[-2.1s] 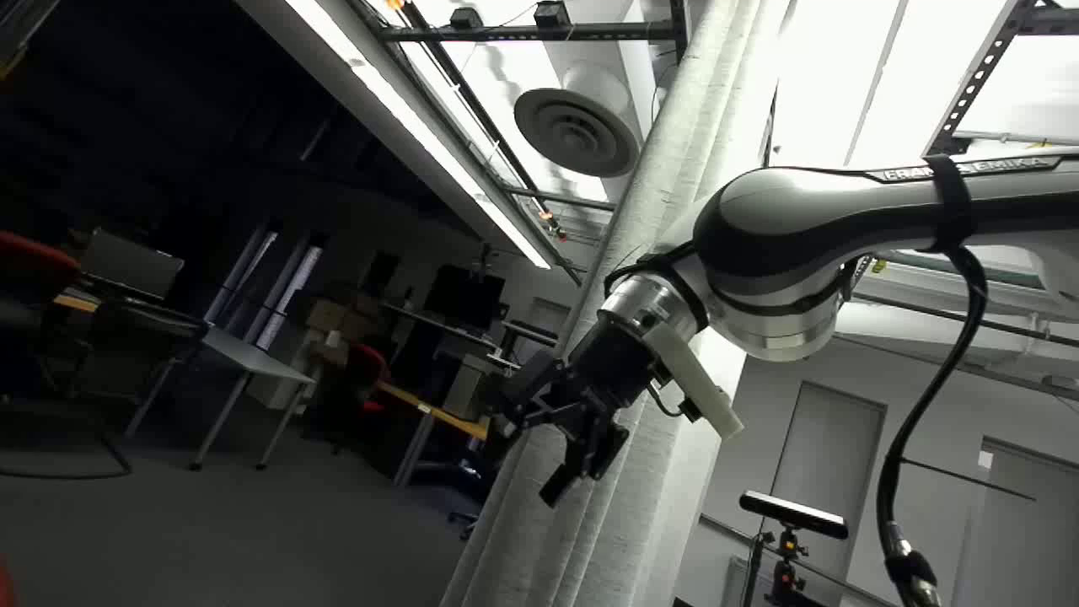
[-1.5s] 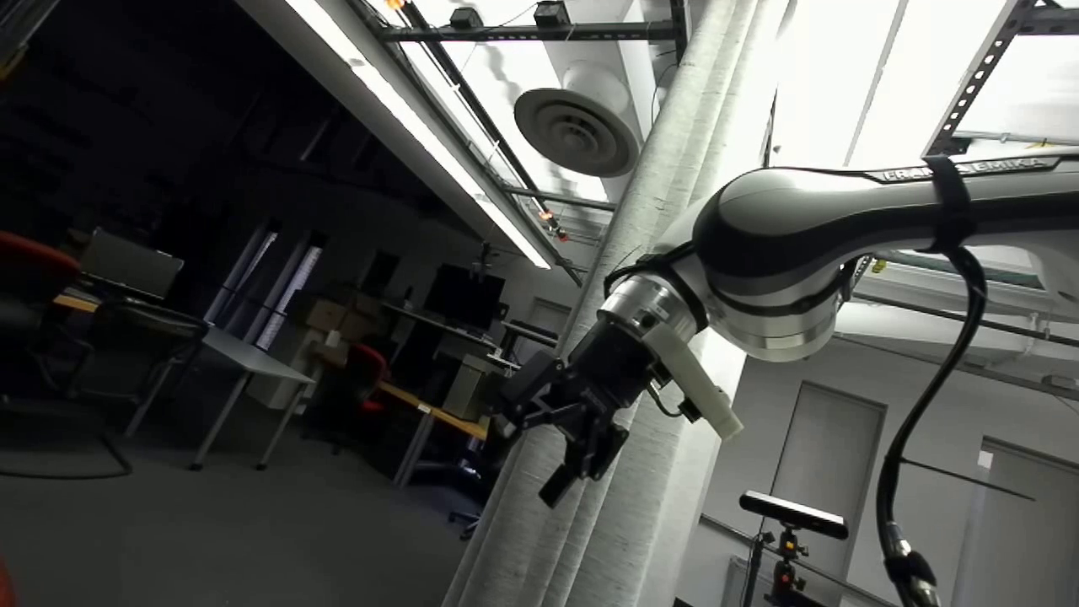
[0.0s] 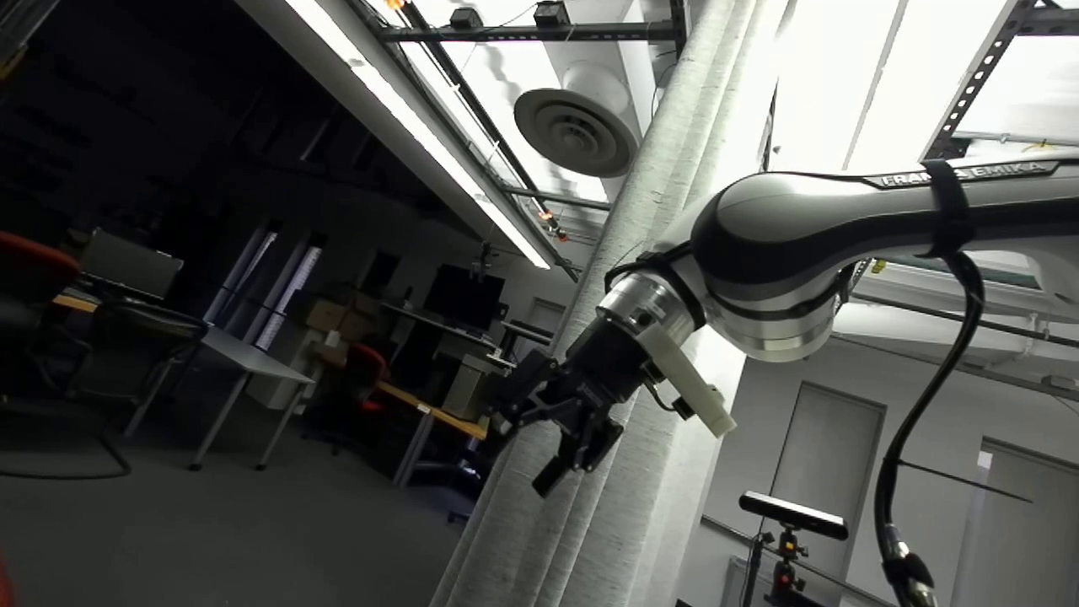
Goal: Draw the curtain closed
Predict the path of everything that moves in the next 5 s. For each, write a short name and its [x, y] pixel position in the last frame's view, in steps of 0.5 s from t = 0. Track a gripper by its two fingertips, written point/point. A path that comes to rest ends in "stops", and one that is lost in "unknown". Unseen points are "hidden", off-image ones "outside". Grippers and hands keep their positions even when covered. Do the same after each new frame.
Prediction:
gripper: [535, 490]/[484, 458] [455, 398]/[388, 354] [453, 398]/[387, 354] [459, 405]/[394, 362] [509, 430]/[456, 403] [552, 453]/[500, 436] [579, 452]/[530, 442] [624, 474]/[577, 468] [619, 441]/[576, 433] [593, 354]/[556, 338] [586, 291]/[552, 269]

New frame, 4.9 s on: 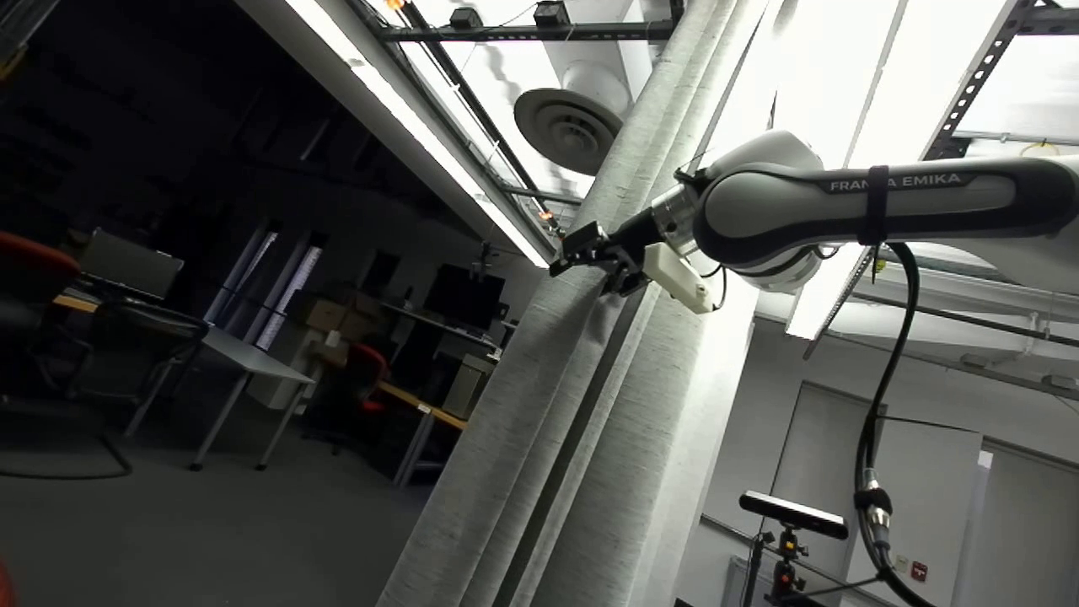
light gray curtain: [617, 344] [622, 346] [631, 341] [632, 339] [620, 341] [607, 340] [600, 337] [601, 336] [601, 330] [529, 318] [431, 304]
gripper: [587, 297]/[552, 275] [586, 272]/[554, 246] [594, 263]/[563, 236] [590, 254]/[563, 228] [555, 247]/[546, 238] [533, 239]/[532, 238] [523, 229]/[522, 228] [525, 220]/[525, 219] [540, 222]/[540, 221] [507, 97]/[507, 95] outside

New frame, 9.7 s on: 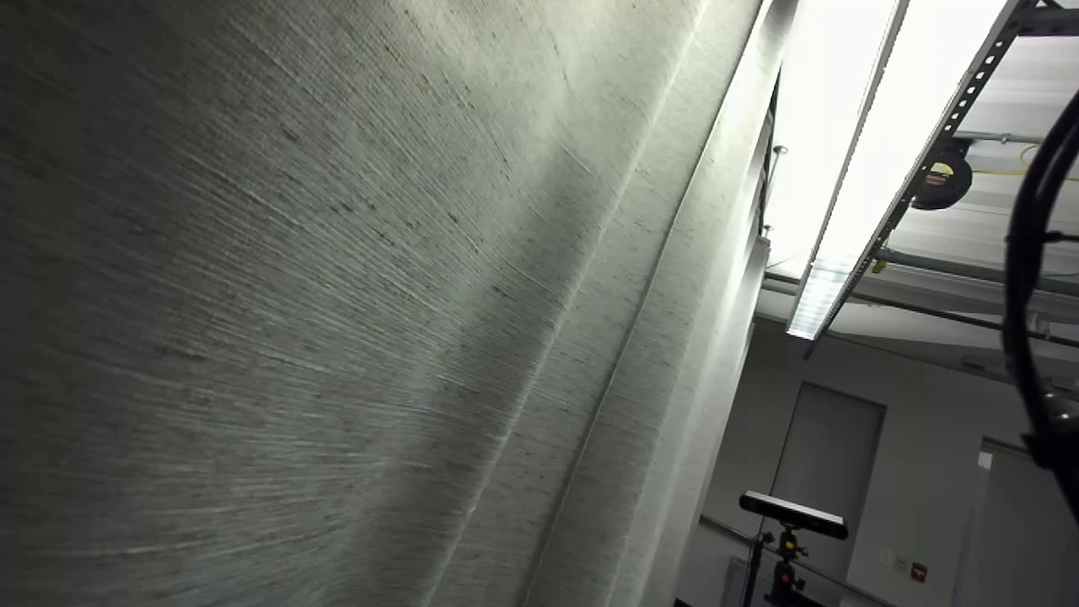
light gray curtain: [366, 295] [371, 299] [377, 302] [383, 306] [393, 312] [403, 318] [414, 322] [434, 323] [461, 321] [460, 321] [449, 323]

